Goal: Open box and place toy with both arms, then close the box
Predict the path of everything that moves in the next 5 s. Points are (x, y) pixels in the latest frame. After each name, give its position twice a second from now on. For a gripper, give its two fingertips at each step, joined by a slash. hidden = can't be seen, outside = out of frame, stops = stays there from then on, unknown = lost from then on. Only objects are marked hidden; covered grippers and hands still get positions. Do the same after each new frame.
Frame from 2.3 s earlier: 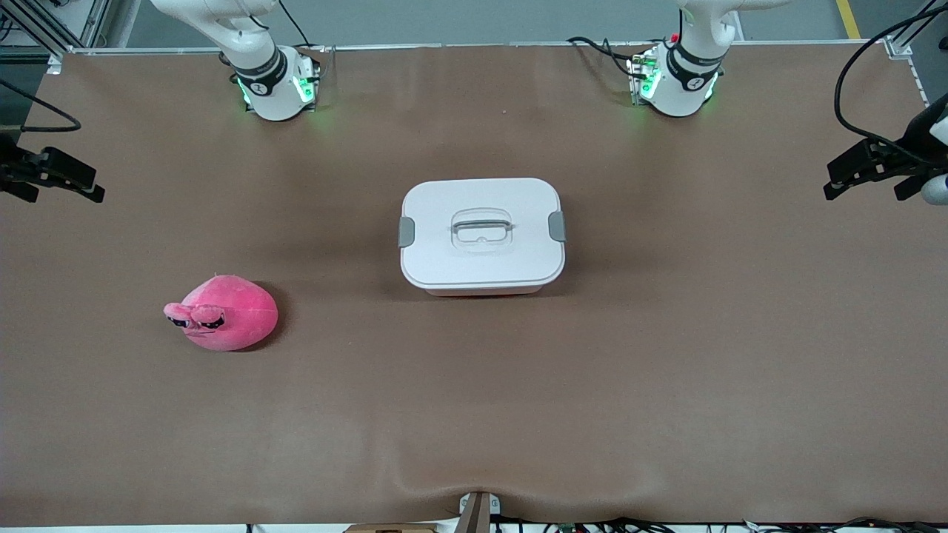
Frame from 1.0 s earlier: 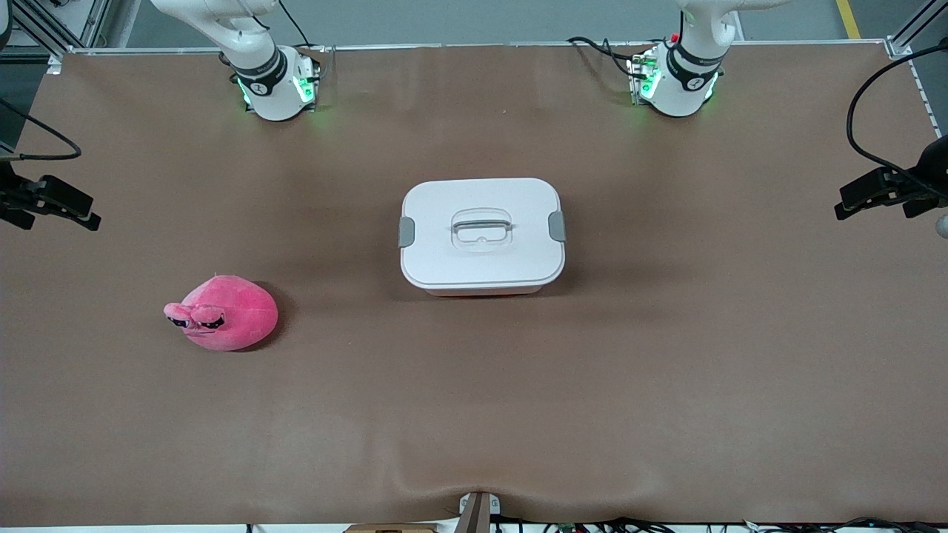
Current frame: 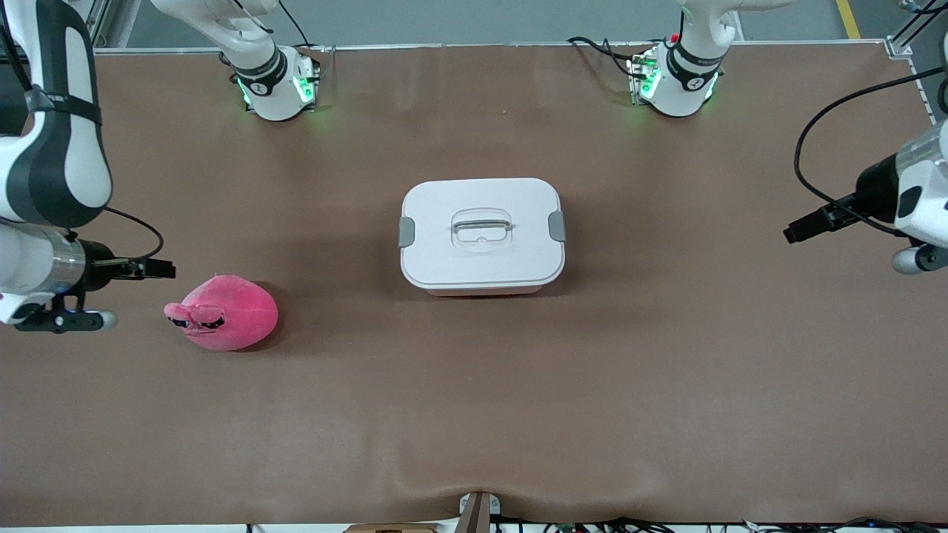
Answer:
pink plush toy: (225, 312) (225, 312) (225, 312) (225, 312) (228, 311) (230, 314) (223, 320) (215, 326) (208, 332) (199, 338) (193, 344)
robot's left gripper: (788, 238)/(838, 217) (749, 251)/(796, 226) (718, 264)/(757, 231) (678, 269)/(711, 231) (635, 272)/(663, 231) (582, 271)/(604, 228) (558, 262)/(573, 217) (525, 253)/(540, 209) (502, 245)/(509, 201) (489, 243)/(493, 200) (486, 240)/(489, 201)
robot's right gripper: (123, 274)/(172, 273) (174, 320)/(219, 297) (187, 335)/(225, 305) (194, 325)/(231, 295) (205, 322)/(231, 302) (215, 316)/(222, 310) (198, 322)/(205, 317) (188, 326)/(195, 321) (181, 329)/(188, 323) (177, 335)/(182, 329) (166, 340)/(171, 333)

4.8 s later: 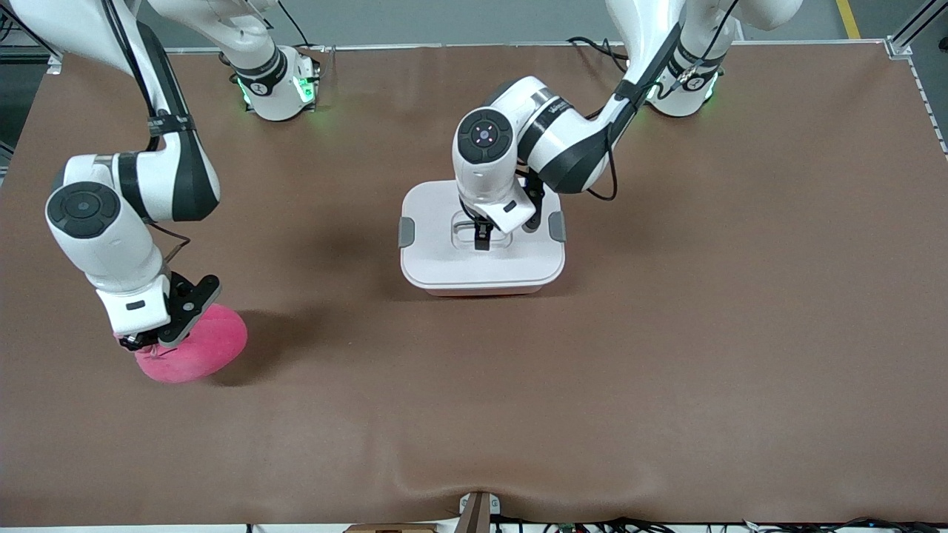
pink plush toy: (194, 342) (193, 347) (201, 319) (223, 302) (247, 284) (265, 263) (285, 251) (328, 228) (377, 214) (400, 219) (411, 219)
white box lid with grey handle: (481, 232) (481, 232) (481, 232) (481, 232) (482, 233) (502, 243) (546, 262) (595, 283) (638, 296) (661, 300) (675, 302)
robot's left gripper: (483, 240)/(487, 199) (483, 236)/(486, 211) (483, 228)/(483, 225) (482, 228)/(482, 225) (482, 227)/(482, 224) (503, 238)/(504, 234) (549, 256)/(549, 253) (601, 279)/(602, 275) (650, 294)/(650, 291) (674, 299)/(675, 295) (688, 301)/(689, 297)
robot's right gripper: (169, 337)/(174, 331) (170, 341)/(174, 334) (184, 307)/(186, 299) (206, 291)/(206, 284) (243, 263)/(240, 257) (262, 241)/(258, 234) (286, 230)/(281, 225) (336, 200)/(330, 194) (399, 185)/(394, 180) (423, 196)/(418, 190) (444, 198)/(430, 180)

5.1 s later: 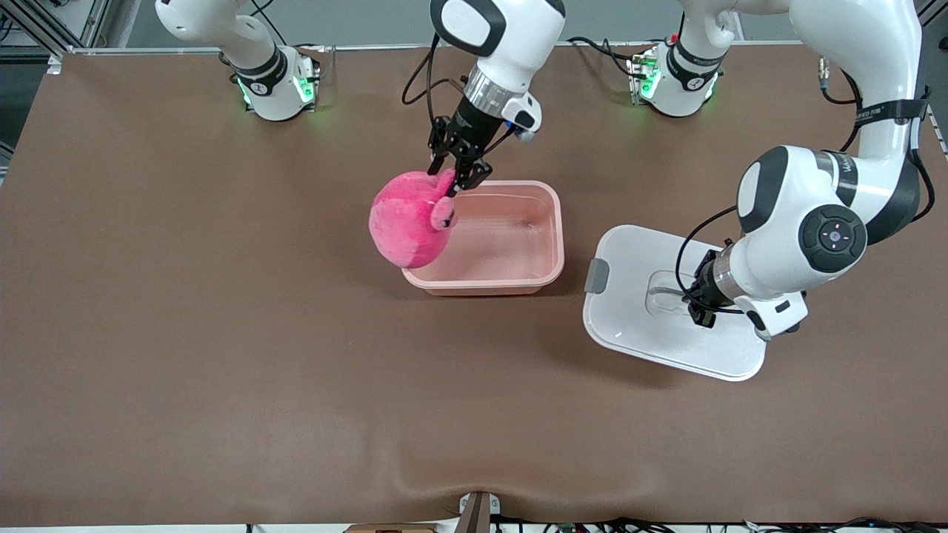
pink plush toy: (412, 219) (487, 243) (486, 244) (486, 244) (486, 244) (486, 244) (486, 244) hidden hidden hidden hidden
white box lid with grey handle: (677, 302) (675, 302) (675, 302) (672, 302) (647, 295) (617, 285) (586, 274) (559, 263) (534, 253) (509, 243) (497, 240)
robot's left gripper: (688, 300)/(688, 297) (686, 300)/(687, 297) (686, 300)/(687, 297) (683, 300)/(684, 297) (657, 294)/(657, 290) (625, 284)/(625, 280) (595, 271)/(595, 268) (558, 252)/(558, 249) (532, 242)/(532, 239) (510, 238)/(510, 235) (492, 232)/(492, 229)
robot's right gripper: (448, 196)/(432, 175) (443, 196)/(424, 159) (355, 262)/(359, 218) (259, 303)/(296, 265) (141, 321)/(198, 305) (77, 280)/(135, 279) (52, 238)/(107, 243) (50, 218)/(106, 223) (39, 200)/(97, 205) (48, 202)/(107, 204) (64, 203)/(124, 204)

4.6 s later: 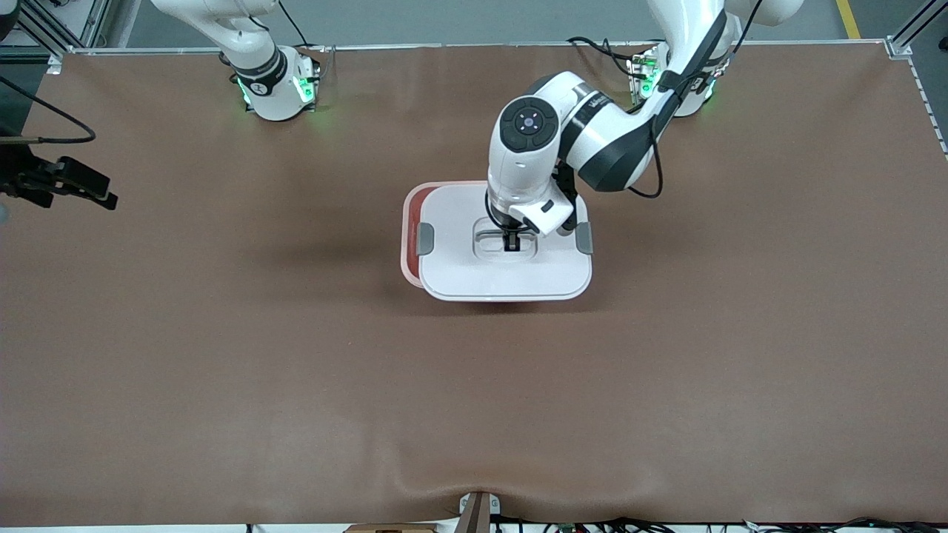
white box lid with grey handle: (505, 241) (496, 240) (486, 239) stops
robot's left gripper: (507, 237)/(507, 234) (491, 232)/(491, 229) (485, 234)/(485, 231) (482, 231)/(482, 228) (482, 231)/(482, 228) (482, 231)/(482, 228) (482, 230)/(481, 227) (481, 230)/(481, 227) (482, 231)/(482, 228) (480, 236)/(478, 225) (480, 246)/(477, 209)

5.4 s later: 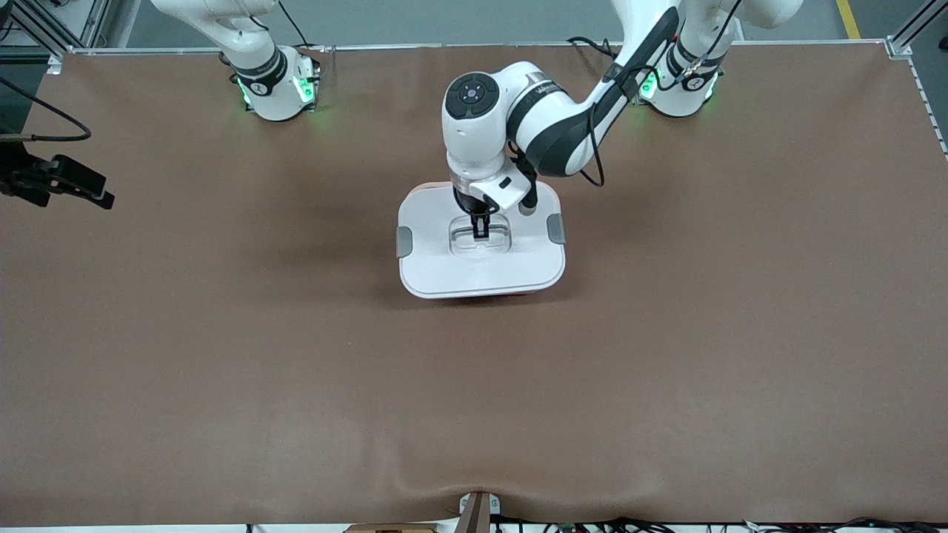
robot's left gripper: (481, 240)/(479, 219) (483, 234)/(483, 230) (486, 239)/(484, 206) (506, 259)/(508, 216) (582, 296)/(591, 251) (676, 315)/(699, 271) (780, 326)/(817, 291) (829, 256)/(880, 233) (825, 186)/(889, 172) (829, 167)/(895, 159) (825, 174)/(892, 169)

